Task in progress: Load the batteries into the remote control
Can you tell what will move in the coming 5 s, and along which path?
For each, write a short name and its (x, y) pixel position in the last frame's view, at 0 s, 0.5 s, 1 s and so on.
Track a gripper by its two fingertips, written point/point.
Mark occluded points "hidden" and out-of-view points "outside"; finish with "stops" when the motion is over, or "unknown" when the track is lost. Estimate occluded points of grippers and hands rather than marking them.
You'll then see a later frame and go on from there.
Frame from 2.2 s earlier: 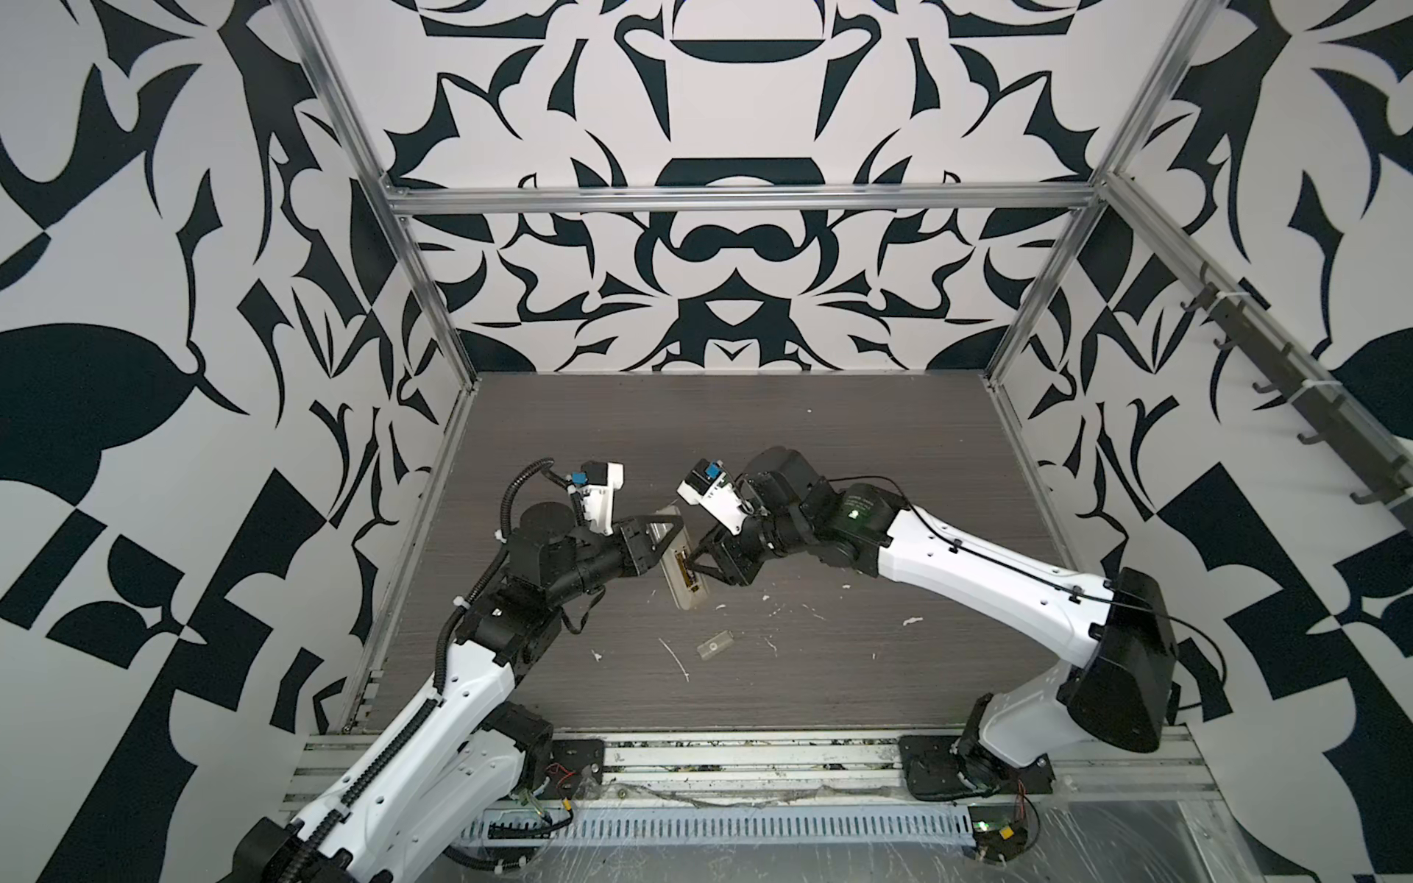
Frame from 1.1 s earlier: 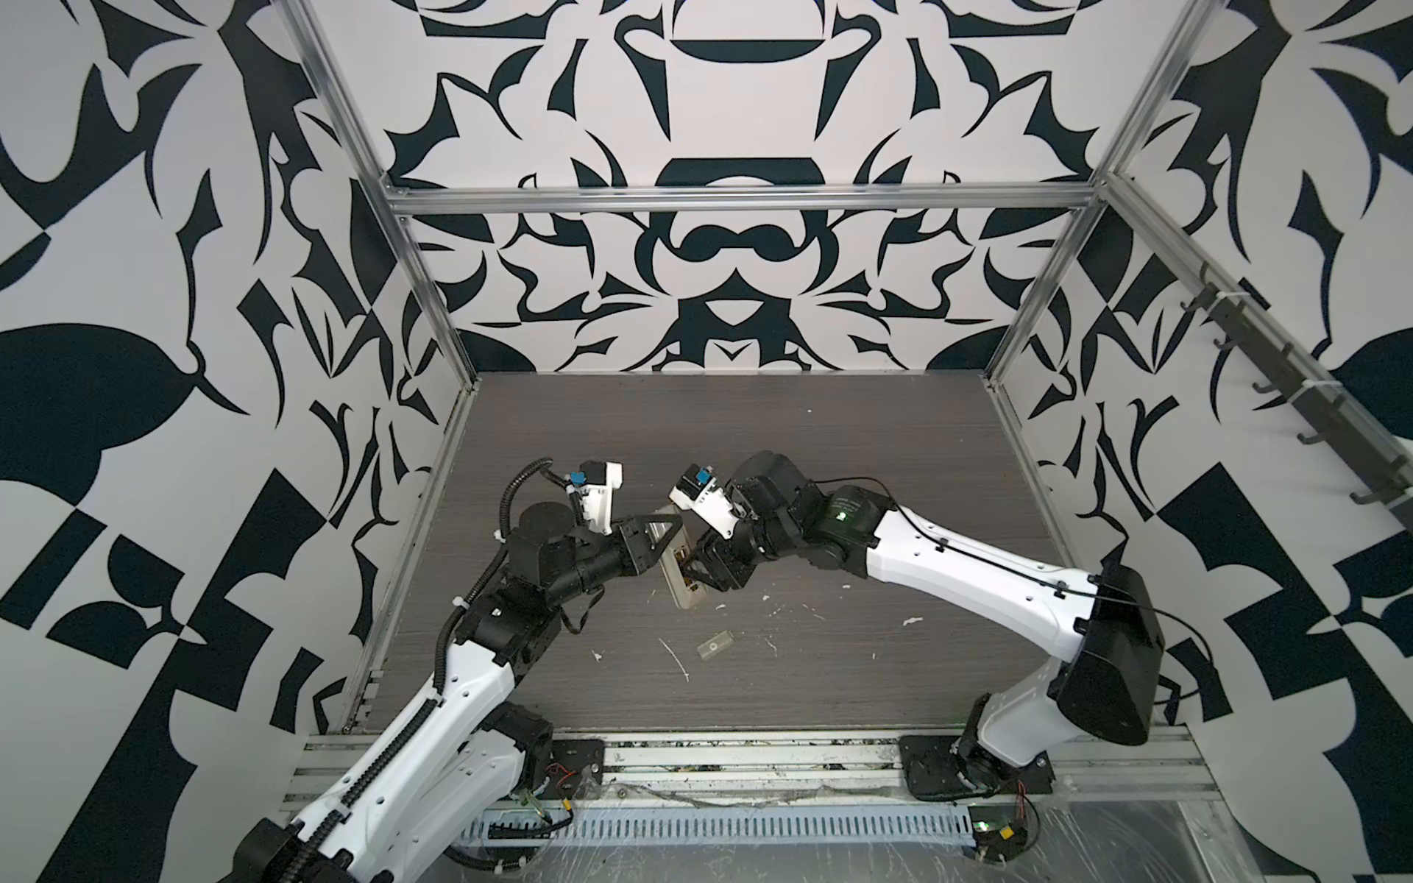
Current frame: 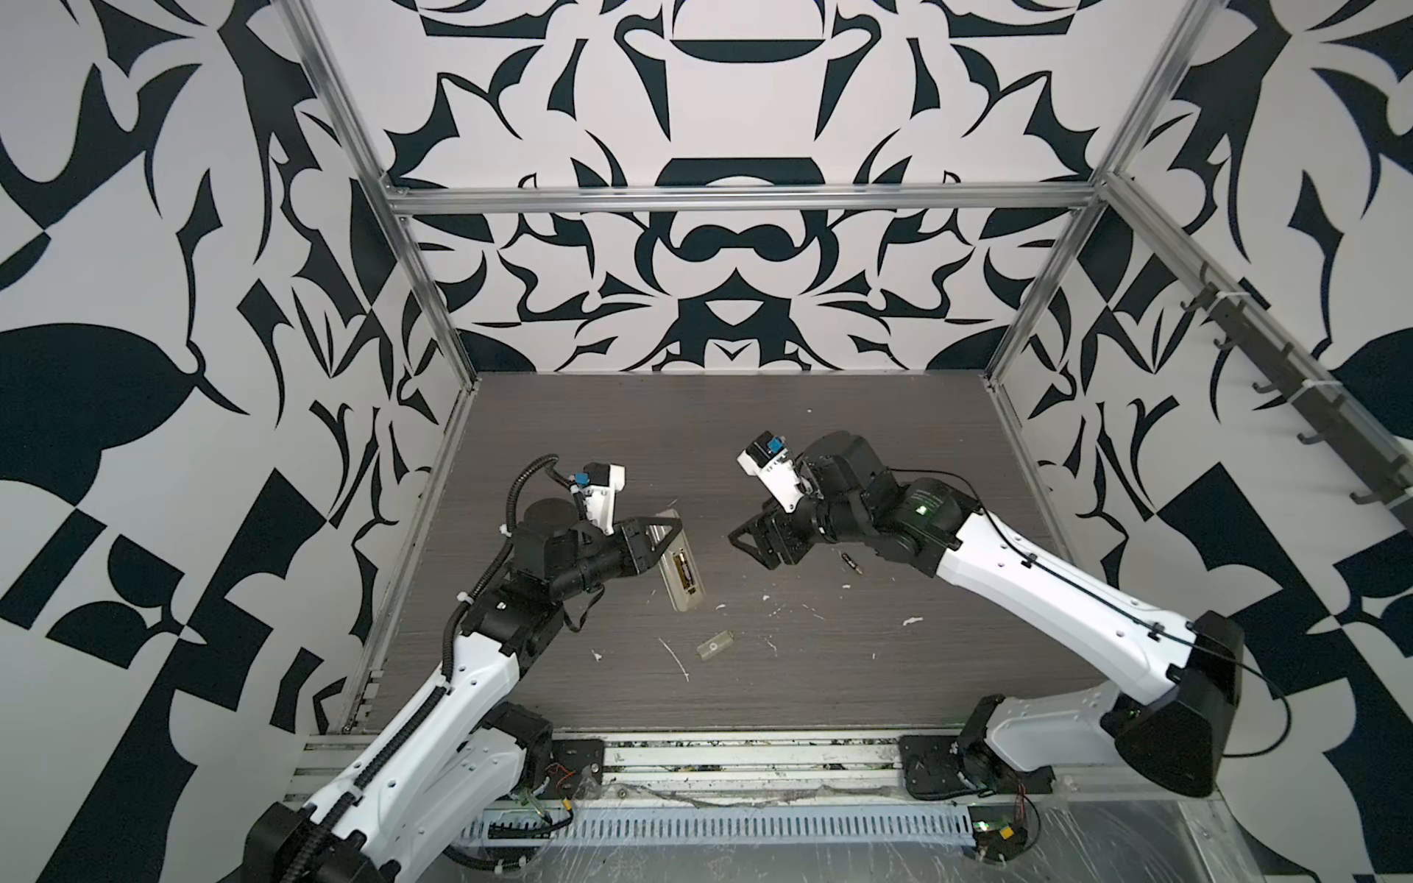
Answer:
small black battery: (850, 561) (850, 561) (850, 561) (850, 561) (850, 561) (846, 561) (846, 561) (832, 563) (815, 565) (797, 562) (790, 561)
robot's right gripper: (731, 539)/(762, 510) (785, 523)/(834, 504) (818, 539)/(870, 529) (820, 563)/(870, 553) (832, 575)/(874, 570) (839, 574)/(865, 570) (846, 574)/(859, 572) (849, 576)/(852, 575) (820, 581)/(824, 580) (804, 585)/(808, 584) (804, 584)/(813, 580)

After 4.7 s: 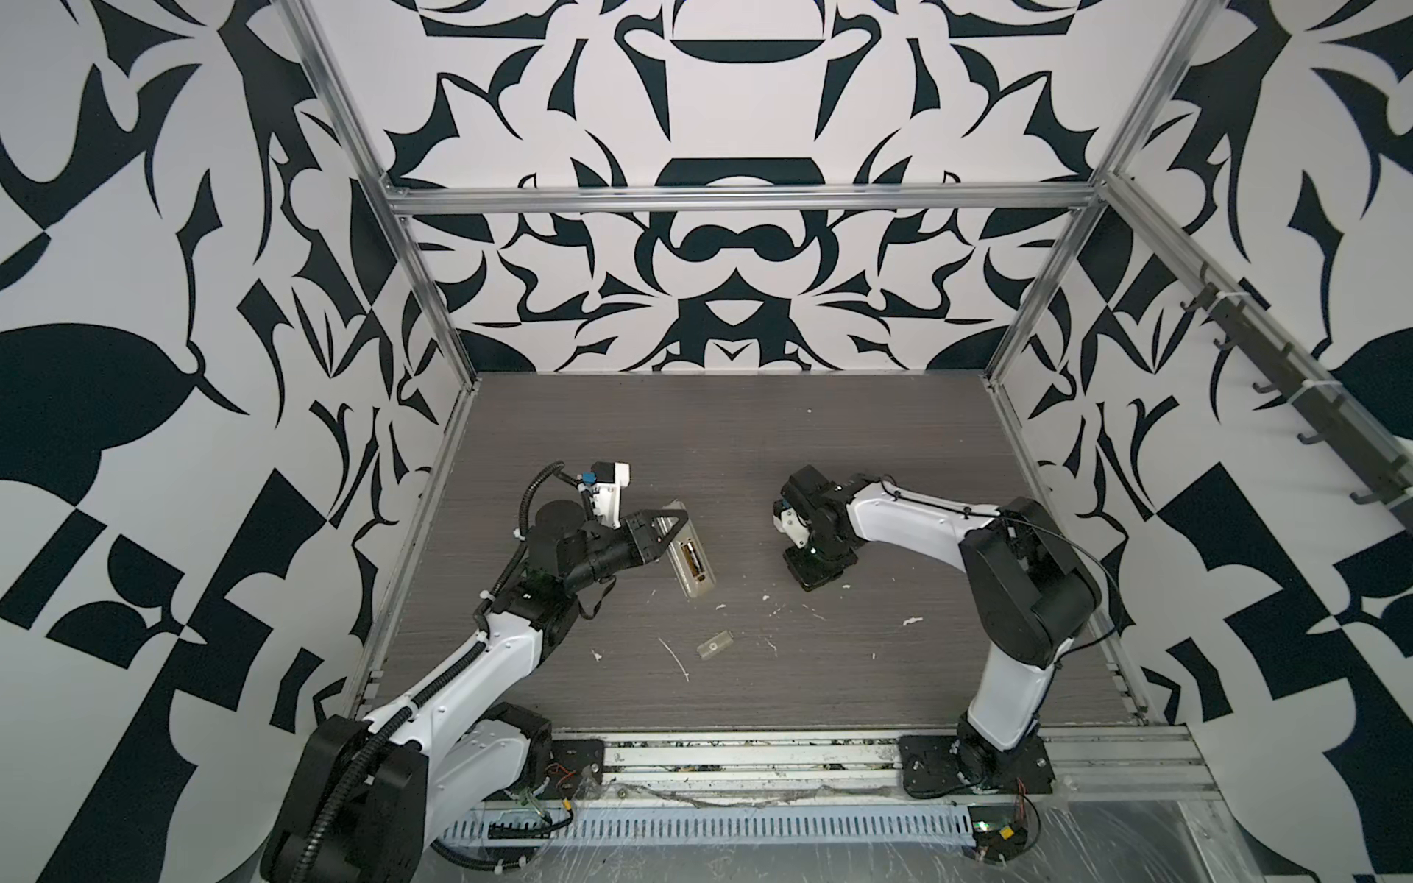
small black battery: (790, 561) (790, 561) (790, 561) (789, 559) (787, 557) (785, 553) (787, 543) (782, 537) (764, 539) (737, 543) (720, 545)
robot's right gripper: (804, 585)/(808, 583) (805, 585)/(815, 580) (808, 584)/(815, 580) (809, 583)/(813, 581) (793, 575)/(796, 573) (788, 566)/(792, 564) (792, 553)/(796, 551) (788, 553)/(792, 551) (770, 553)/(773, 550) (744, 556)/(747, 553) (724, 555)/(727, 552)

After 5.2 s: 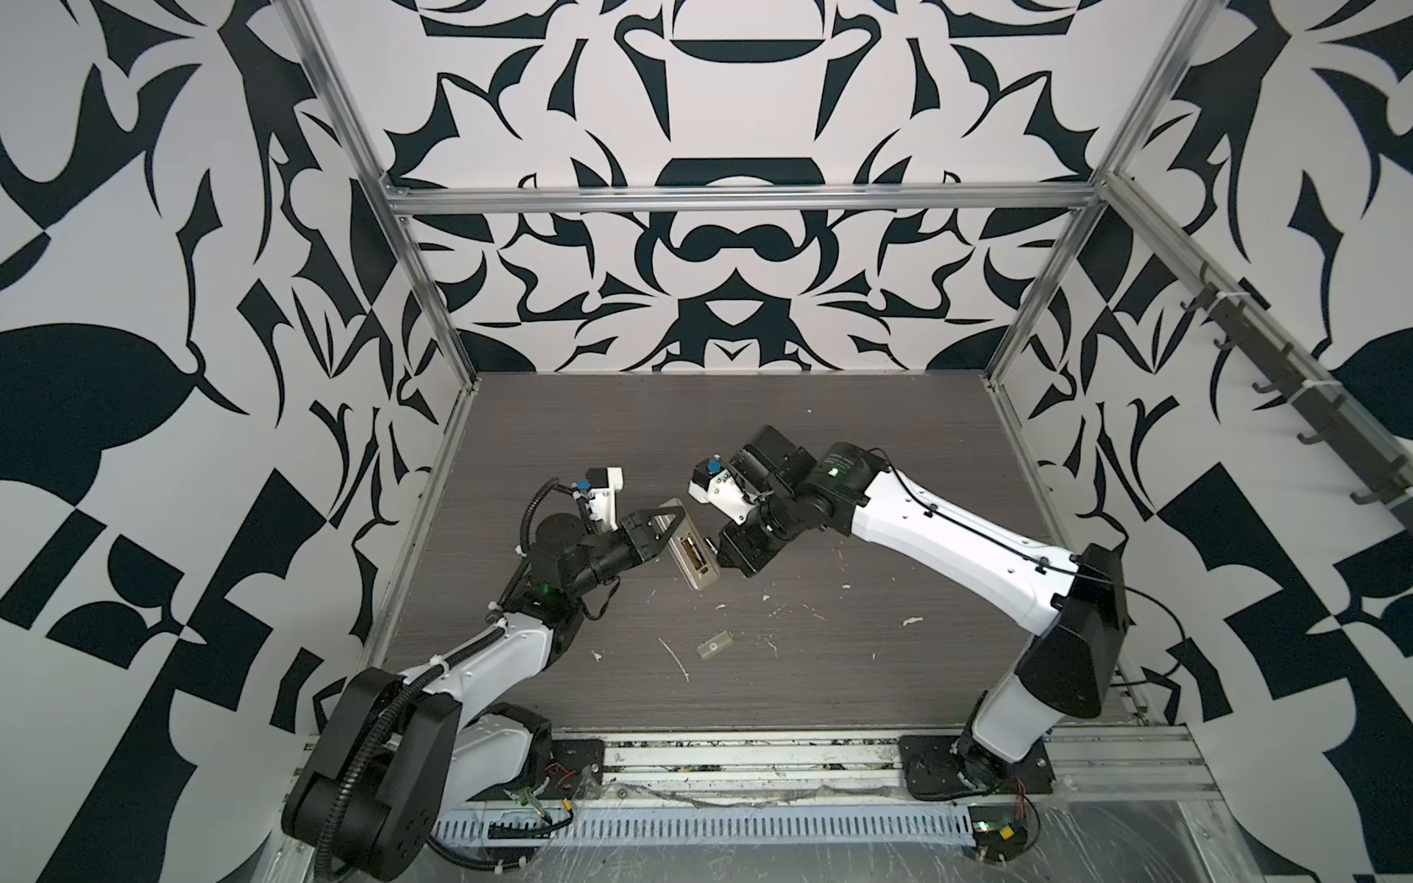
robot's right gripper: (720, 561)/(723, 558) (709, 561)/(712, 559) (704, 565)/(708, 562) (699, 569)/(703, 566) (699, 566)/(703, 563) (698, 565)/(701, 562) (695, 567)/(698, 564) (694, 567)/(700, 562) (691, 569)/(701, 561) (684, 566)/(701, 553) (686, 552)/(703, 534)

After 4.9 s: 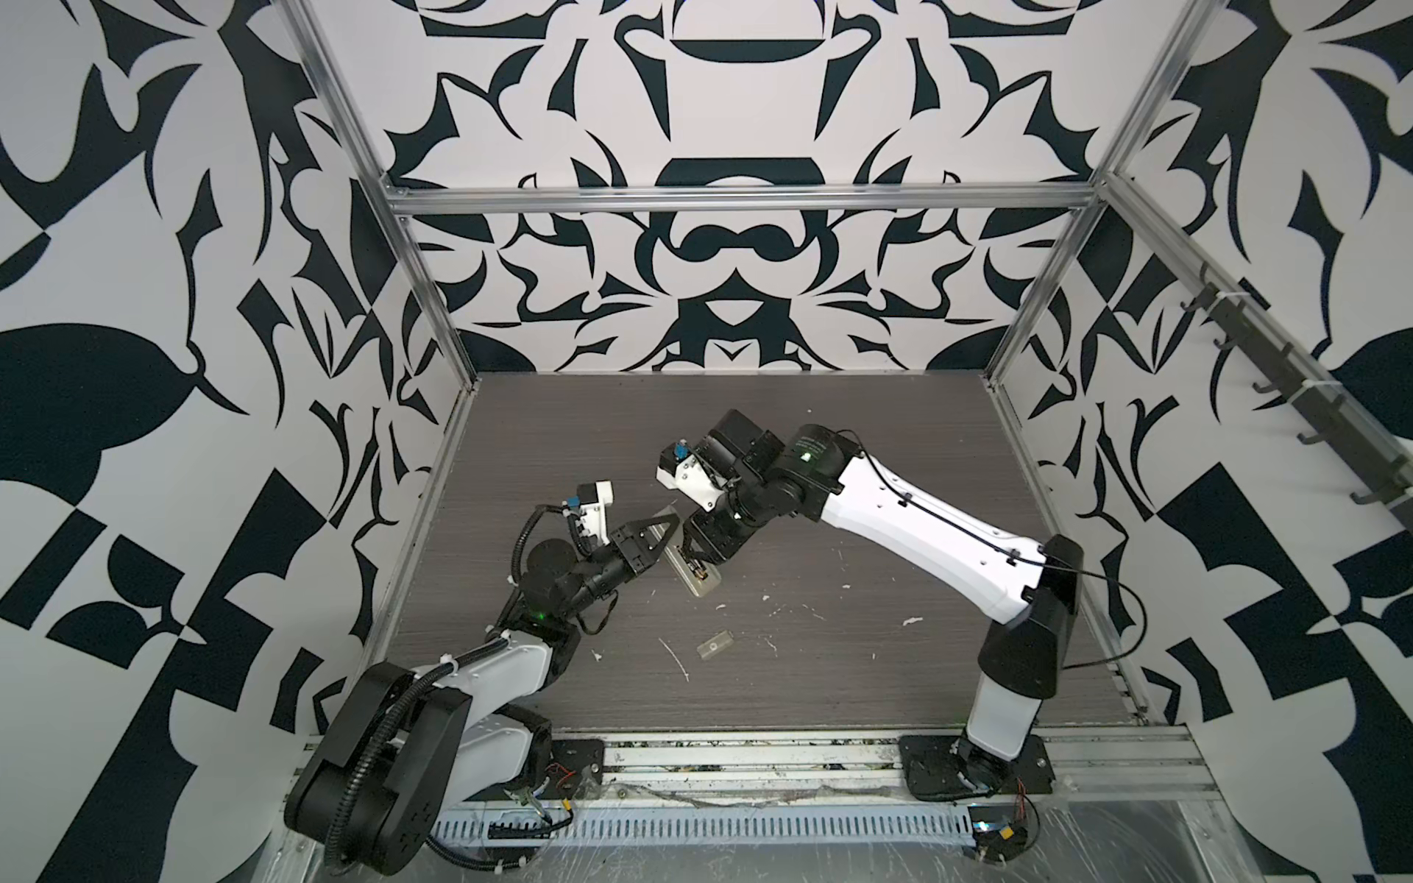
robot's right gripper: (685, 554)/(702, 538) (706, 561)/(723, 521) (706, 615)/(705, 552) (700, 612)/(696, 581) (699, 610)/(696, 583) (700, 609)/(697, 588) (702, 611)/(699, 590) (699, 610)/(697, 591) (698, 606)/(696, 590) stops

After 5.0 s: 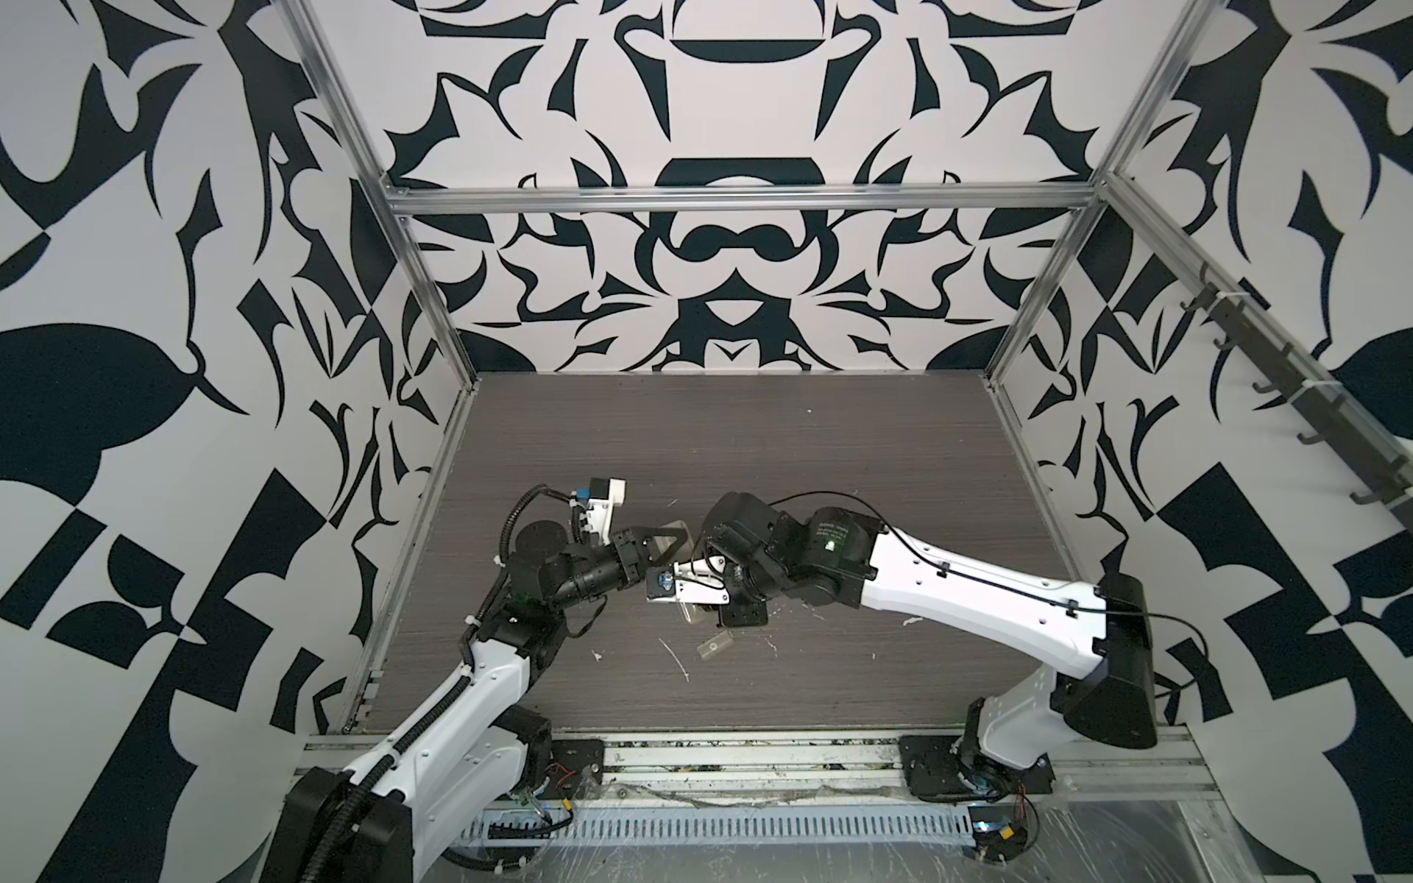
beige remote control: (689, 574) (687, 574) (687, 574) (687, 574) (686, 575) (685, 578) (684, 578) (684, 578) (671, 572) (656, 571) (646, 574)
robot's left gripper: (684, 538)/(687, 536) (681, 538)/(685, 535) (681, 539)/(685, 536) (680, 539)/(684, 536) (680, 539)/(684, 536) (683, 542)/(686, 539) (681, 544)/(684, 541) (681, 544)/(684, 541) (668, 538)/(671, 534) (625, 538)/(630, 533) (617, 547)/(622, 541)
robot's right gripper: (698, 599)/(697, 588) (695, 596)/(694, 588) (694, 590)/(694, 590) (693, 589)/(693, 589) (692, 588)/(692, 588) (686, 577)/(686, 577) (685, 578)/(685, 578) (686, 581)/(687, 573) (706, 582)/(710, 565) (739, 641)/(745, 629) (720, 654)/(727, 643)

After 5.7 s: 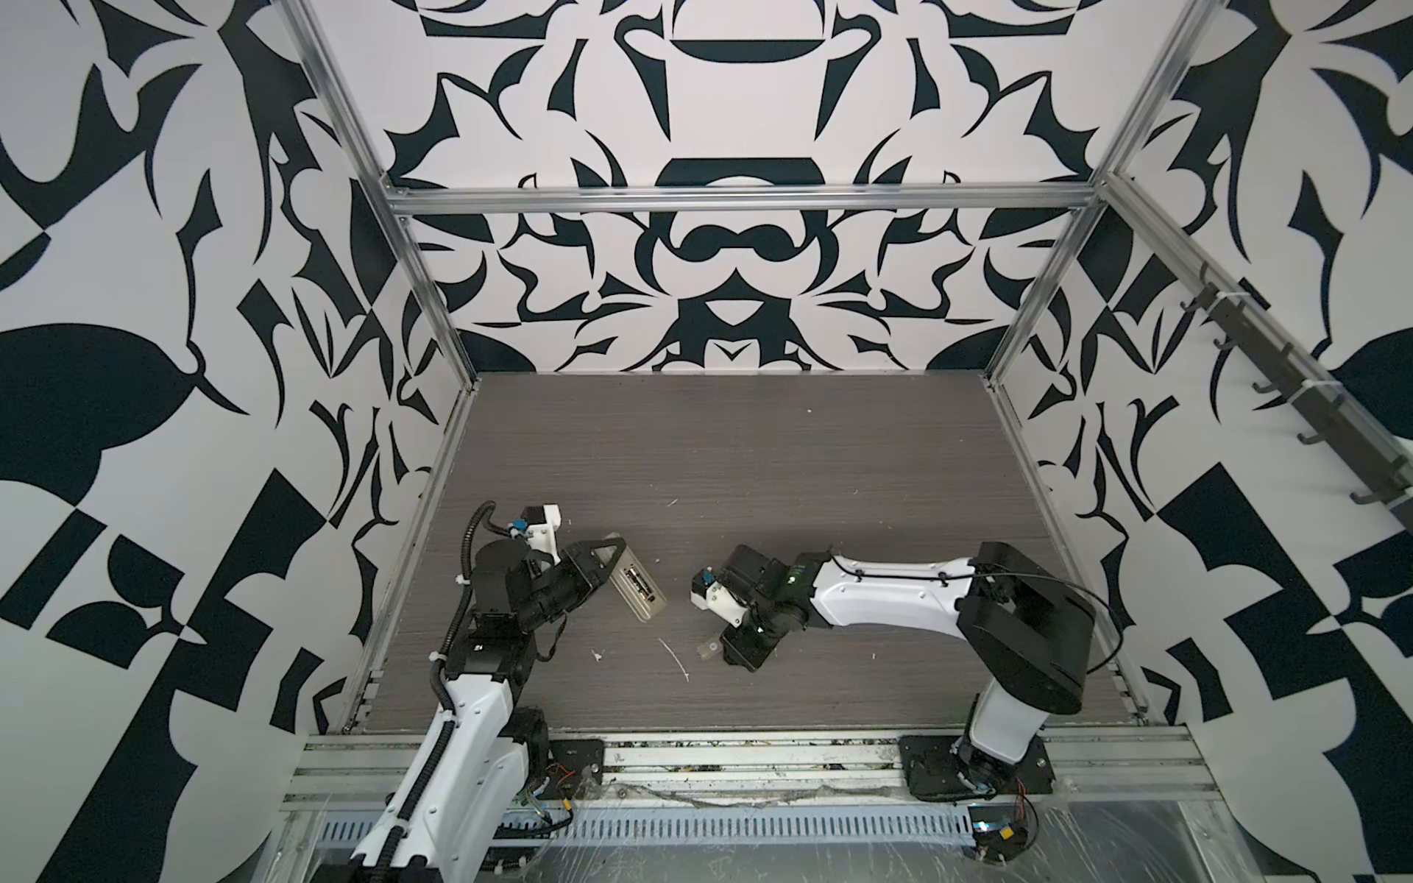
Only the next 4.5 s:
robot's right gripper: (728, 660)/(734, 652) (729, 630)/(735, 624) (735, 626)/(740, 621) (730, 636)/(735, 630) (729, 645)/(735, 639) (720, 638)/(726, 632) (717, 630)/(727, 618) (711, 624)/(730, 604) (713, 635)/(729, 620) (711, 640)/(726, 627)

